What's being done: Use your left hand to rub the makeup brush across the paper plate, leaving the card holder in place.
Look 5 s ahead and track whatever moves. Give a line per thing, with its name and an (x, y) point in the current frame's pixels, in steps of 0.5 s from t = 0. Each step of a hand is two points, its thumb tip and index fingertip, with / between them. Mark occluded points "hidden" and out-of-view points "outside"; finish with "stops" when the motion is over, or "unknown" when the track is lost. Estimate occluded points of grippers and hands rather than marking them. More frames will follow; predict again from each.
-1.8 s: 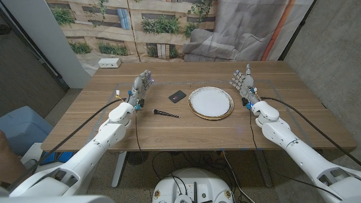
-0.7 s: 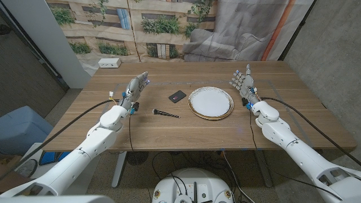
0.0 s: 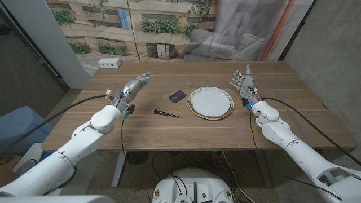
left robot hand: (150, 76)/(149, 73) (157, 84)/(157, 77) (161, 89)/(161, 79) (164, 97)/(164, 83) (167, 105)/(168, 90) (169, 112)/(173, 96) (171, 115)/(176, 100) (172, 118)/(179, 103) (173, 119)/(179, 105) (173, 120)/(178, 107) (172, 120)/(177, 110)

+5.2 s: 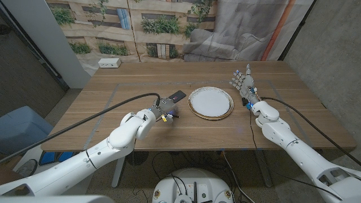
black makeup brush: (166, 114) (166, 114) (166, 114) (166, 114) (166, 114) (166, 114) (166, 114) (166, 113) (165, 112) (165, 109) (168, 103)
left robot hand: (172, 121)/(176, 111) (171, 120)/(174, 112) (171, 119)/(173, 112) (170, 119)/(172, 112) (170, 119)/(172, 112) (170, 120)/(172, 113) (170, 119)/(171, 112) (169, 119)/(171, 113) (168, 118)/(171, 112) (169, 113)/(172, 108) (171, 108)/(174, 103)

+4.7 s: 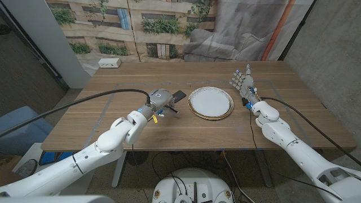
black makeup brush: (166, 106) (169, 101) (174, 97) (178, 95) (182, 93) (187, 94) (193, 95) (197, 96) (200, 97) (203, 99) (204, 100)
left robot hand: (169, 111)/(173, 105) (173, 106)/(176, 101) (178, 101)/(181, 96) (182, 98)/(186, 94) (186, 95)/(189, 91) (191, 94)/(194, 90) (196, 94)/(199, 90) (200, 94)/(202, 90) (203, 95)/(204, 90) (206, 96)/(206, 92) (207, 98)/(206, 94)

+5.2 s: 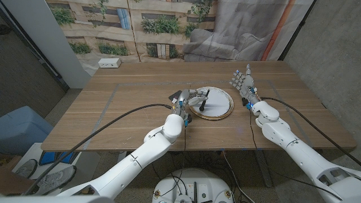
black makeup brush: (205, 101) (203, 102) (202, 102) (200, 101) (199, 100) (199, 99) (199, 98) (199, 97) (199, 95) stops
left robot hand: (208, 98)/(206, 94) (205, 100)/(205, 96) (204, 100)/(203, 96) (202, 98)/(201, 94) (202, 97)/(201, 93) (201, 95)/(200, 91) (202, 95)/(201, 91) (202, 94)/(202, 90) (202, 92)/(202, 88) stops

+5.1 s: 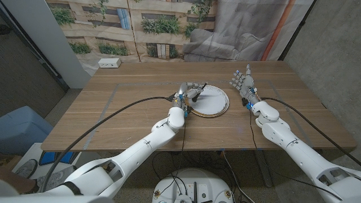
black makeup brush: (200, 93) (200, 95) (201, 97) (203, 98) (205, 100) (205, 101) (204, 100) (202, 99) (201, 97) (200, 96) (200, 94)
left robot hand: (202, 90)/(203, 86) (203, 93)/(204, 89) (204, 95)/(205, 91) (206, 96)/(207, 92) (208, 98)/(209, 94) (208, 99)/(209, 95) (208, 98)/(208, 94) (206, 96)/(206, 92) (204, 95)/(205, 91) (203, 93)/(205, 89) (202, 92)/(204, 88)

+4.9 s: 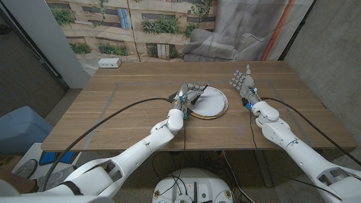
black makeup brush: (200, 95) (199, 92) (198, 90) (196, 88) (194, 87) (193, 85) (190, 85) (184, 87) (179, 89) (172, 91) (163, 95)
left robot hand: (202, 92)/(204, 88) (202, 90)/(203, 86) (200, 88)/(202, 84) (199, 86)/(200, 82) (196, 86)/(198, 82) (195, 83)/(197, 79) (192, 83)/(195, 79) (187, 86)/(190, 83) (181, 88)/(184, 86) (173, 91)/(176, 88) (166, 95)/(169, 93)

